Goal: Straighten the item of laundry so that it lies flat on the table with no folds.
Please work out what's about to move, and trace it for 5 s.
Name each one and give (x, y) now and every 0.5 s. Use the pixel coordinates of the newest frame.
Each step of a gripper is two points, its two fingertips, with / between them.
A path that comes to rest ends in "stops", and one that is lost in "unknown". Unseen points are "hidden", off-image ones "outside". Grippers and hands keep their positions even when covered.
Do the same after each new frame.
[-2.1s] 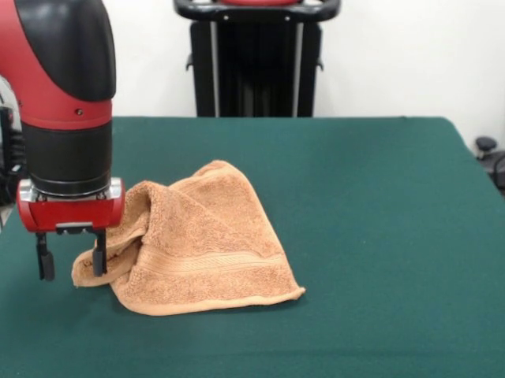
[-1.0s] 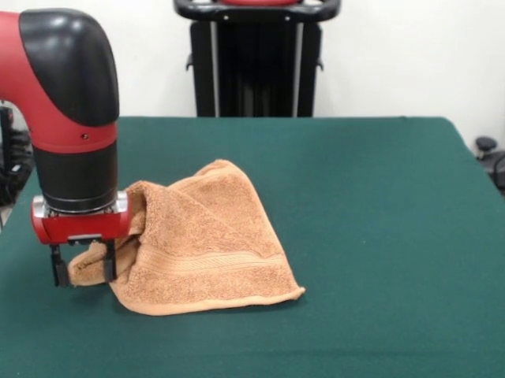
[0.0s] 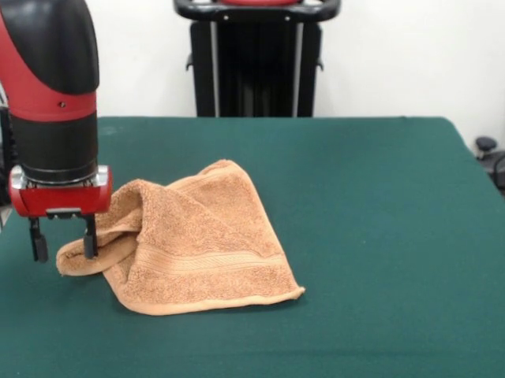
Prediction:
gripper: (91, 257)/(55, 259) (94, 248)/(58, 250) (101, 248)/(66, 251) (104, 252)/(69, 255) (104, 252)/(69, 255) (104, 252)/(69, 255) (104, 252)/(69, 255) (105, 252)/(70, 255) (97, 247)/(61, 249) (95, 226)/(56, 228) (83, 239)/(43, 241)

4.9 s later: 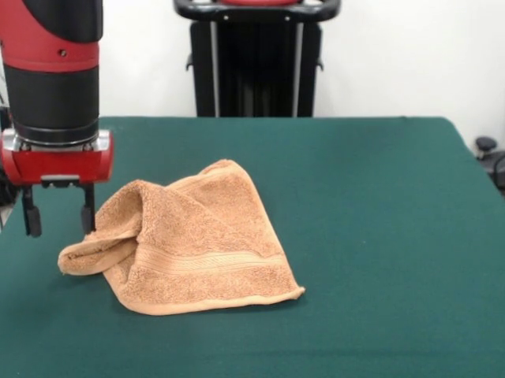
gripper: (87, 233)/(47, 235) (79, 255)/(40, 257) (102, 266)/(66, 270) (118, 270)/(83, 274) (116, 269)/(81, 273) (122, 237)/(88, 241) (124, 214)/(90, 216) (125, 212)/(92, 214) (125, 211)/(92, 213) (126, 211)/(93, 213) (111, 212)/(111, 212)

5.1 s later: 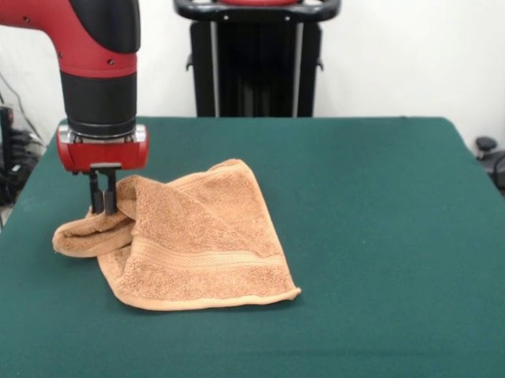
orange towel: (186, 239) (186, 239) (183, 229) (176, 213) (176, 212) (180, 212) (173, 209) (140, 198) (127, 192) stops
gripper: (111, 212)/(111, 212) (112, 212)/(112, 212) (110, 180)/(110, 180) (109, 155)/(109, 155) (117, 150)/(117, 150) (146, 150)/(146, 150) (126, 151)/(126, 151) (68, 142)/(68, 142) (57, 135)/(57, 135) (73, 139)/(44, 134) (74, 138)/(45, 133)

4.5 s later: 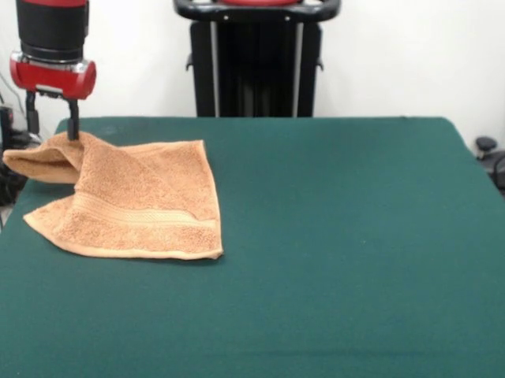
gripper: (73, 139)/(44, 134) (74, 138)/(45, 133) (98, 142)/(67, 137) (121, 143)/(89, 139) (146, 160)/(116, 158) (179, 189)/(152, 189) (186, 197)/(159, 197) (186, 198)/(160, 197) (186, 198)/(160, 194) stops

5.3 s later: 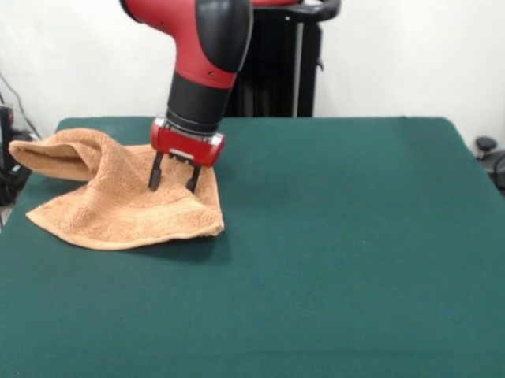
orange towel: (127, 190) (127, 187) (128, 187) (127, 188) (127, 190) (124, 193) (112, 199) (103, 202) stops
gripper: (186, 198)/(161, 190) (186, 198)/(163, 187) (187, 198)/(164, 187) (186, 198)/(163, 188) (184, 198)/(158, 193) (182, 198)/(156, 196) (144, 206)/(141, 206) (129, 210)/(128, 210) (128, 210)/(128, 210) (141, 211)/(113, 210) (141, 212)/(113, 211)

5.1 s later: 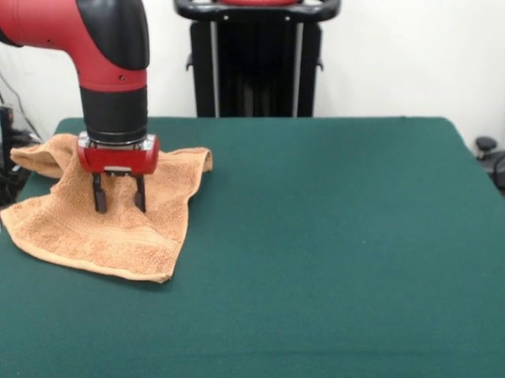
orange towel: (103, 204) (102, 209) (102, 209) (102, 209) (102, 209) (102, 209) (102, 209) (104, 210) (122, 213) (140, 214) (142, 214)
gripper: (141, 212)/(113, 211) (125, 196)/(96, 194) (127, 180)/(95, 178) (157, 184)/(125, 182) (150, 182)/(150, 182) (167, 193)/(167, 193) (188, 210)/(188, 210) (189, 210)/(189, 210) (202, 214)/(202, 214) (254, 219)/(254, 219) (286, 217)/(286, 217)

